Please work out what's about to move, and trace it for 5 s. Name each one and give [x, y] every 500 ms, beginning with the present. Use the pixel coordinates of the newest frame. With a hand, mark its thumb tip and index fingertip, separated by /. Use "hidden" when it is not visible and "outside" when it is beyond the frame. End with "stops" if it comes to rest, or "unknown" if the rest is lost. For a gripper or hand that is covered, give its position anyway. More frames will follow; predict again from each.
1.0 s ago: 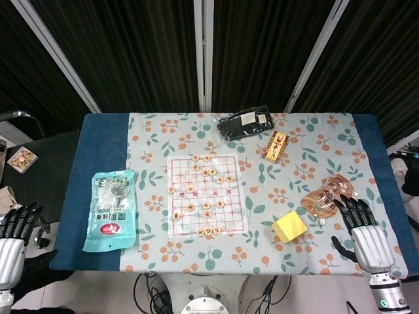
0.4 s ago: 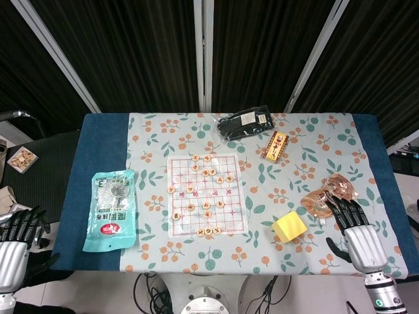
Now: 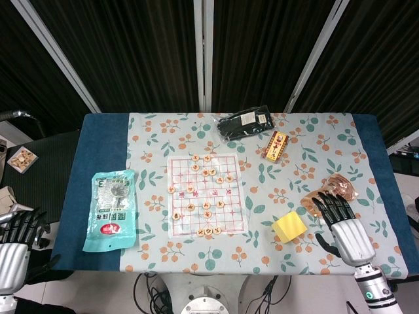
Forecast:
round wooden xiangqi piece: [200, 232] [200, 232] [200, 232] [200, 232] [200, 232] [200, 232] [200, 232] [200, 233] [201, 234] [201, 230] [205, 223]
left robot hand: [60, 255]/[46, 212] [113, 256]/[117, 218] [166, 248]/[173, 222] [187, 247]/[192, 226] [200, 241]/[206, 226] [198, 237]/[202, 226] [198, 236]/[202, 227] [199, 237]/[201, 229] [199, 238]/[201, 230] [200, 234]/[201, 225] [203, 228]/[205, 219]
right robot hand: [317, 234]/[312, 198] [335, 230]/[336, 194] [359, 231]/[367, 194] [369, 224]/[381, 186] [377, 224]/[390, 186] [381, 223]/[397, 184] stops

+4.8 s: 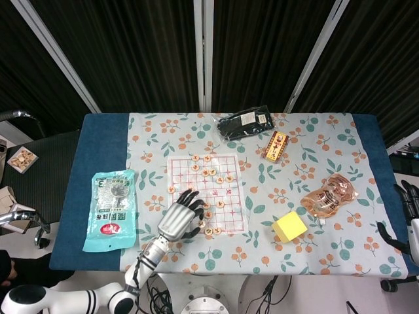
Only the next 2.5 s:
round wooden xiangqi piece: [202, 224] [211, 223] stops
left robot hand: [200, 228]/[202, 219] [209, 227]/[211, 218] [210, 226]/[212, 218] [208, 226]/[212, 215] [193, 219]/[199, 203] [179, 213]/[185, 192]

